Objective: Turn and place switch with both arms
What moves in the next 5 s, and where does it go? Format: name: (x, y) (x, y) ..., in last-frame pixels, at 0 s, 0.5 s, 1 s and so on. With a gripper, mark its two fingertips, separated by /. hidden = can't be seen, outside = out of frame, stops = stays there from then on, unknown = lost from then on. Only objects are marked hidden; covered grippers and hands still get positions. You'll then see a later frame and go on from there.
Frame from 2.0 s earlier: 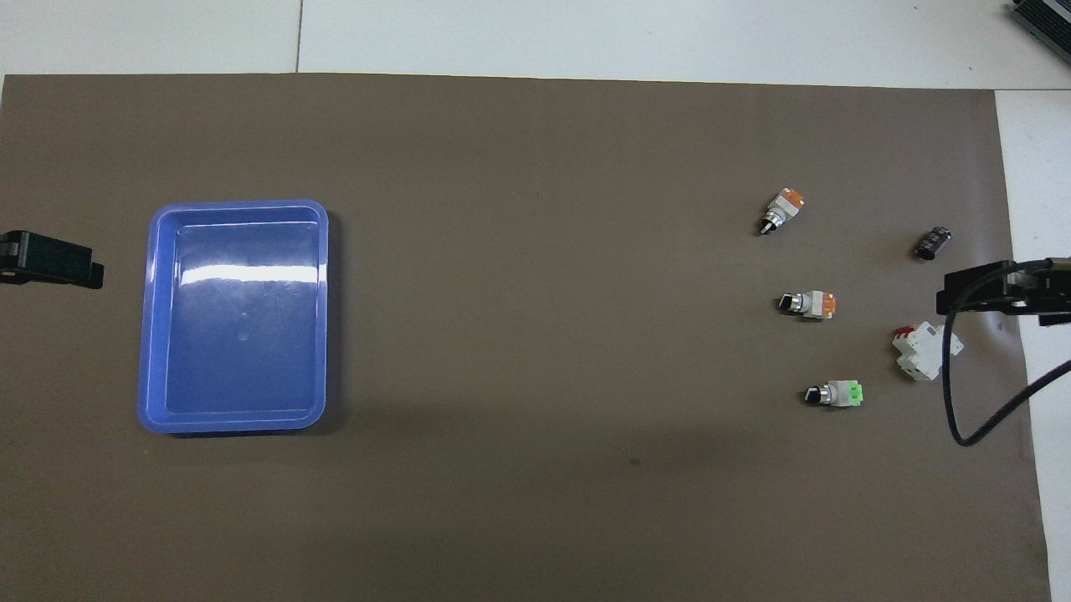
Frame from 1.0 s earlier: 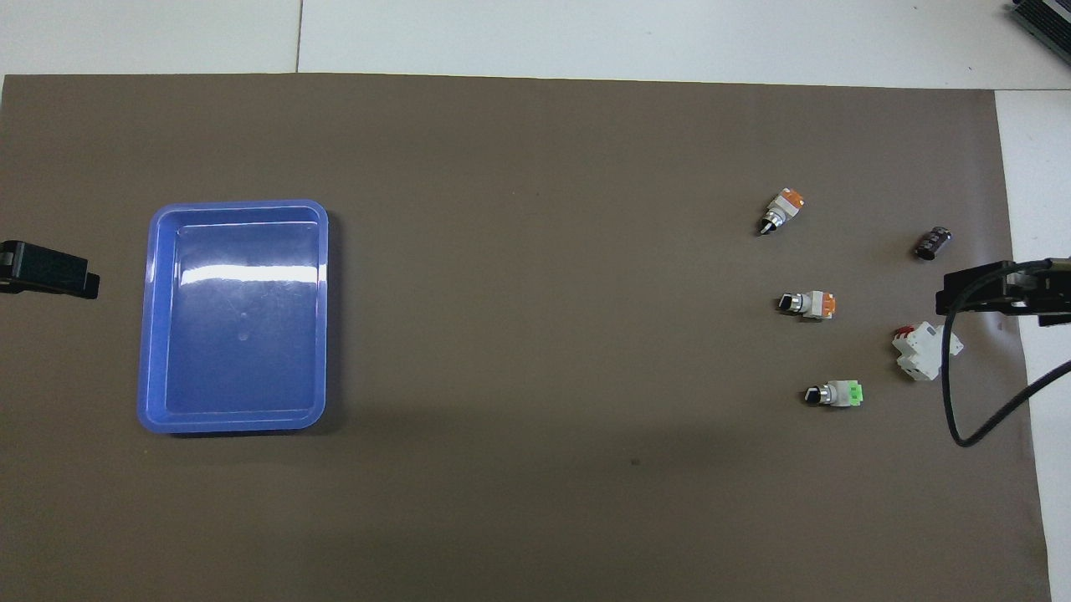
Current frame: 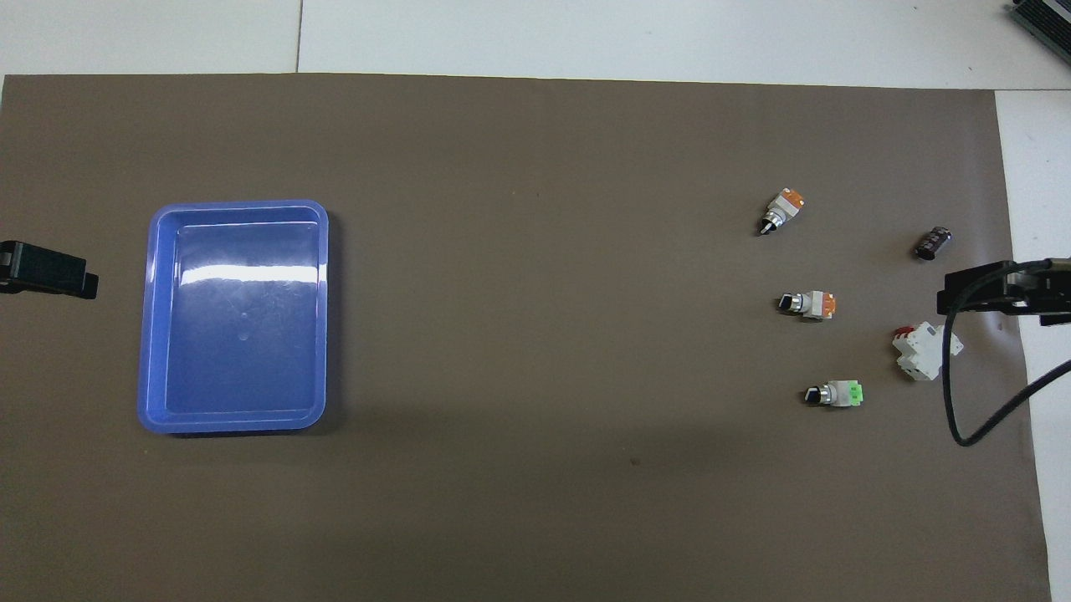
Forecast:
white and green rotary switch: (833, 395) (833, 395) (833, 395) (833, 395) (833, 395) (833, 395) (833, 395) (834, 393) (837, 381) (828, 376) (711, 318)
robot's left gripper: (88, 286)/outside (88, 286)/outside (88, 286)/outside (88, 286)/outside (88, 286)/outside (88, 286)/outside (88, 286)/outside (89, 294)/outside (87, 291)/outside (104, 286)/(11, 285) (114, 289)/(22, 287)
robot's right gripper: (1044, 312)/(946, 302) (1045, 313)/(948, 302) (1049, 313)/(951, 302) (1000, 303)/(912, 297) (917, 330)/(856, 362) (870, 343)/(859, 406) (843, 345)/(844, 405) (838, 346)/(841, 403) (840, 365)/(841, 390) (833, 360)/(837, 387) (718, 305)/(717, 337)

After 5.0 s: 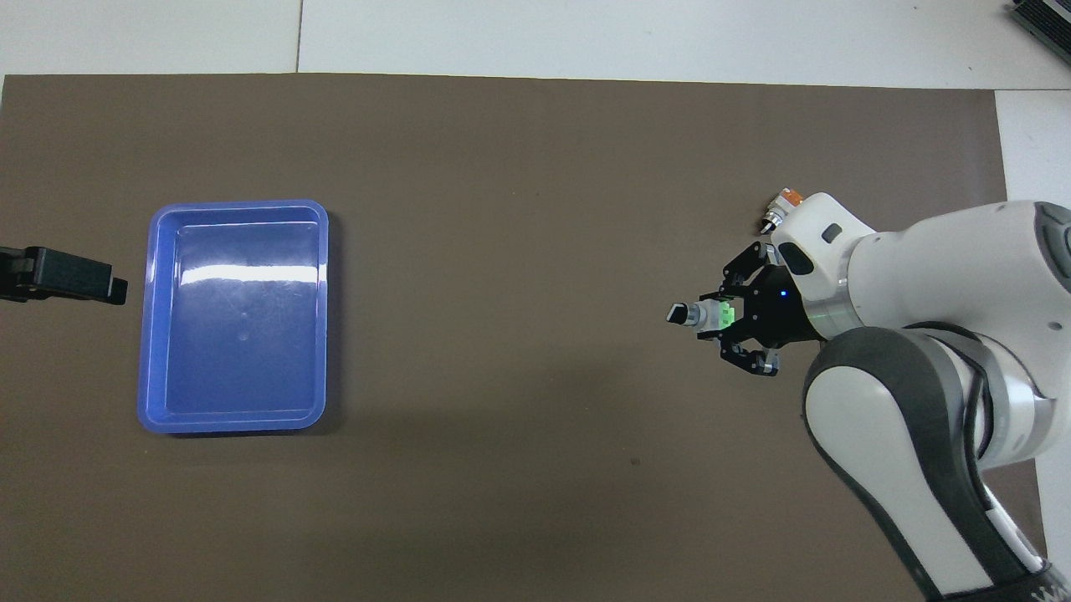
white and green rotary switch: (703, 314) (641, 279) (533, 280) (455, 293) (427, 304) stops
robot's left gripper: (117, 291)/(26, 289) (173, 300)/(88, 303) (223, 295)/(147, 294) (323, 277)/(266, 272) (347, 287)/(309, 265) (365, 281)/(346, 262) (381, 297)/(367, 281) (396, 306)/(385, 294) (401, 304)/(391, 293) (400, 300)/(392, 291) (401, 289)/(396, 283)
robot's right gripper: (709, 302)/(708, 334) (641, 269)/(635, 301) (549, 261)/(538, 295) (442, 286)/(432, 325) stops

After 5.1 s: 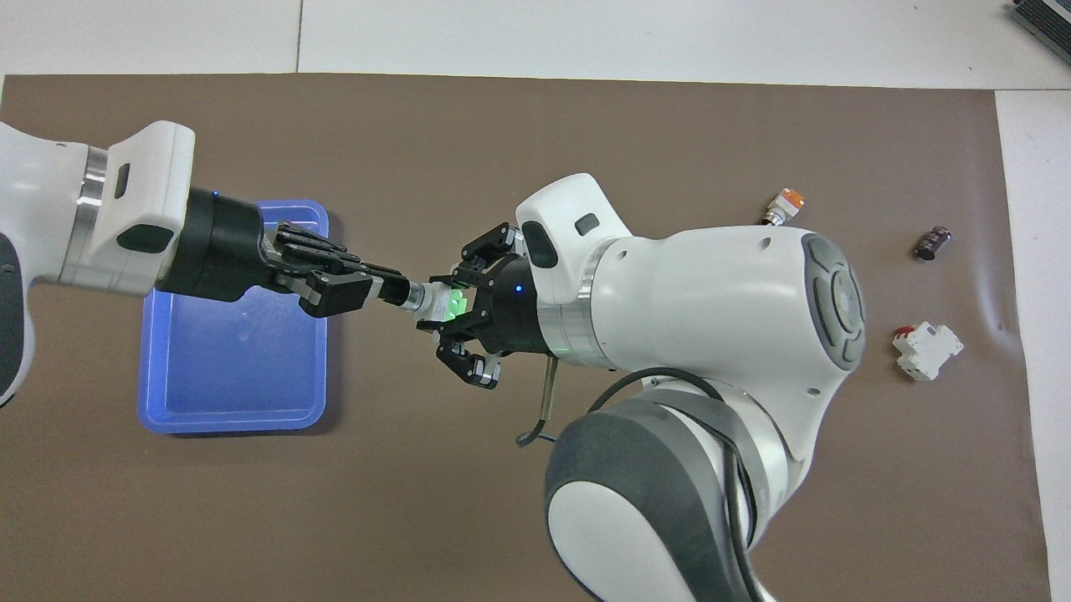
white and green rotary switch: (428, 299) (428, 300) (426, 303) (425, 306) (425, 306) (433, 303) (433, 304) (444, 321) (424, 325) (401, 328) (353, 340)
robot's left gripper: (401, 288)/(396, 283) (398, 287)/(393, 284) (394, 287)/(389, 290) (392, 290)/(386, 296) (391, 289)/(387, 299) (400, 286)/(396, 297) (399, 288)/(396, 299) (417, 311)/(413, 322) (419, 319)/(415, 330) (370, 318)/(365, 328) (297, 336)/(290, 343)
robot's right gripper: (436, 284)/(426, 322) (434, 284)/(424, 322) (432, 285)/(423, 325) (431, 288)/(421, 328) (432, 288)/(423, 328) (440, 284)/(431, 324) (440, 286)/(431, 326) (441, 280)/(425, 342) (462, 257)/(436, 346) (547, 231)/(516, 318) (651, 200)/(606, 269)

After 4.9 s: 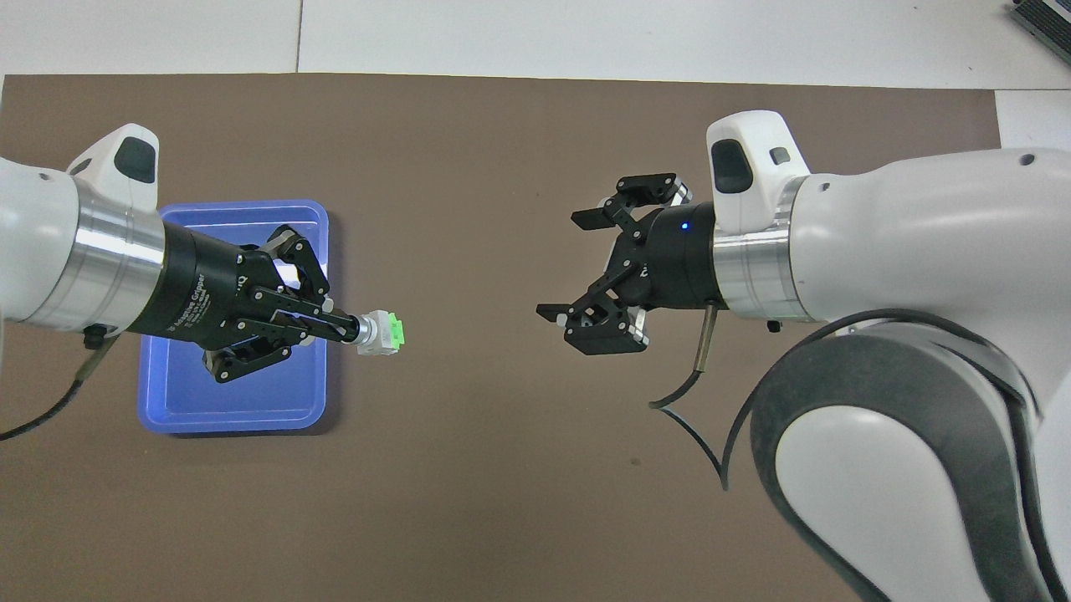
white and green rotary switch: (373, 331) (283, 371) (255, 380) (272, 363) (276, 363) stops
robot's left gripper: (313, 328)/(307, 336) (263, 357)/(255, 362) (243, 369)/(235, 373) (258, 355)/(251, 359) (265, 354)/(259, 358) (273, 331)/(227, 351) (218, 289)/(143, 295) (162, 213)/(73, 214) (151, 216)/(57, 212) (144, 238)/(47, 231) (128, 272)/(26, 263)
robot's right gripper: (620, 209)/(581, 285) (789, 169)/(726, 210) (942, 193)/(859, 205) outside/(995, 263) outside/(994, 279) (1069, 297)/(972, 282) outside/(978, 282) (1069, 300)/(972, 287) stops

